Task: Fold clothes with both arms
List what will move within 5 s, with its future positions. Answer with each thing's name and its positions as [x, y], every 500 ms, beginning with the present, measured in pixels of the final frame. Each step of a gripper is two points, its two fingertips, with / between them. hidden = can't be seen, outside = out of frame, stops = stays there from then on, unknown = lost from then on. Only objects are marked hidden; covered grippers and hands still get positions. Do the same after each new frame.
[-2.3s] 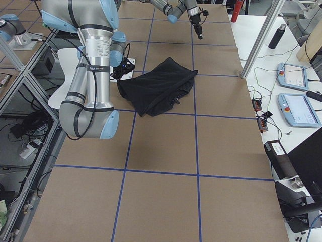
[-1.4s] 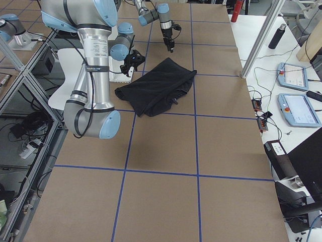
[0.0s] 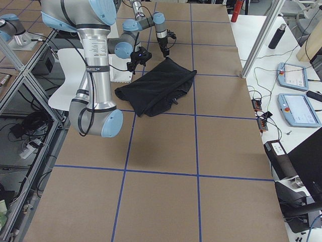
black garment: [157, 88] [157, 88] [157, 88] [160, 86] [172, 78] [184, 70] [188, 69] stops
robot's left gripper: [165, 58]/[167, 60] [166, 58]/[168, 60] [166, 59]/[168, 61] [171, 58]/[171, 58] [184, 48]/[184, 48] [206, 46]/[206, 46] [219, 48]/[219, 49] [215, 39]/[217, 43] [205, 33]/[206, 36] stops
robot's right gripper: [144, 67]/[135, 74] [144, 67]/[135, 75] [144, 68]/[135, 75] [145, 68]/[135, 75] [145, 68]/[136, 75] [149, 68]/[139, 75] [154, 66]/[144, 74] [160, 63]/[151, 71] [161, 64]/[157, 72] [160, 68]/[161, 73] [161, 72]/[163, 75]

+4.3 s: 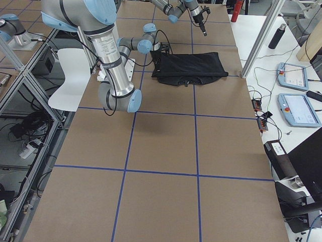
robot's right gripper: [160, 66]/[160, 73] [161, 70]/[162, 73] [161, 73]/[163, 77] [161, 72]/[163, 75] [162, 74]/[162, 75] [163, 73]/[164, 73] [159, 79]/[159, 79] [158, 76]/[158, 79] [160, 71]/[159, 78] [164, 71]/[157, 79] [163, 74]/[155, 81]

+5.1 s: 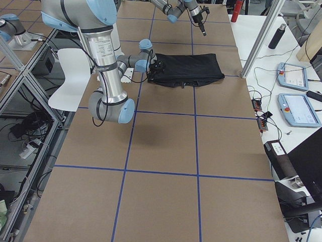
robot's left gripper: [204, 32]/[205, 36] [204, 32]/[205, 36] [204, 32]/[205, 36] [204, 32]/[205, 35] [204, 32]/[205, 35] [200, 35]/[202, 36] [180, 39]/[183, 39] [161, 47]/[164, 46] [151, 53]/[154, 53] [148, 54]/[151, 56] [147, 56]/[149, 57]
robot's right gripper: [162, 74]/[154, 81] [161, 76]/[153, 82] [161, 77]/[154, 83] [160, 78]/[155, 83] [158, 81]/[157, 81] [157, 79]/[157, 79] [153, 78]/[153, 78] stops

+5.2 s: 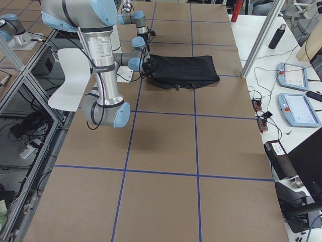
black garment: [181, 72] [178, 72] [175, 72] [173, 72] [173, 73] [176, 73] [180, 74] [185, 74] stops
robot's left gripper: [147, 56]/[149, 57] [147, 57]/[147, 57] [146, 49]/[146, 49] [143, 40]/[143, 40] [155, 40]/[155, 40] [176, 48]/[176, 48] [188, 51]/[188, 51] [203, 53]/[204, 53] [205, 49]/[210, 50] [203, 42]/[206, 43] [200, 25]/[199, 28]
robot's right gripper: [152, 77]/[152, 78] [152, 77]/[152, 78] [149, 75]/[149, 75] [141, 68]/[141, 68] [148, 64]/[148, 65] [170, 68]/[170, 69] [187, 72]/[187, 72] [206, 78]/[204, 80] [216, 73]/[209, 79] [220, 75]/[213, 84] [220, 99]/[218, 110]

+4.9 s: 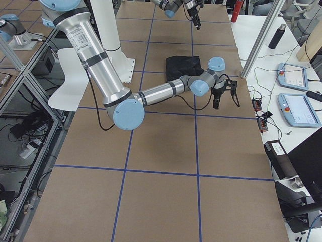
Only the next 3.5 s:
robot's left gripper: [200, 27]/[199, 30] [202, 6]/[199, 11] outside outside outside outside stops
robot's right gripper: [219, 96]/[217, 108] [221, 114]/[224, 127] [205, 126]/[207, 141] [186, 132]/[186, 147] [183, 128]/[184, 144] [180, 126]/[181, 142] [175, 131]/[175, 147] [175, 133]/[175, 149]

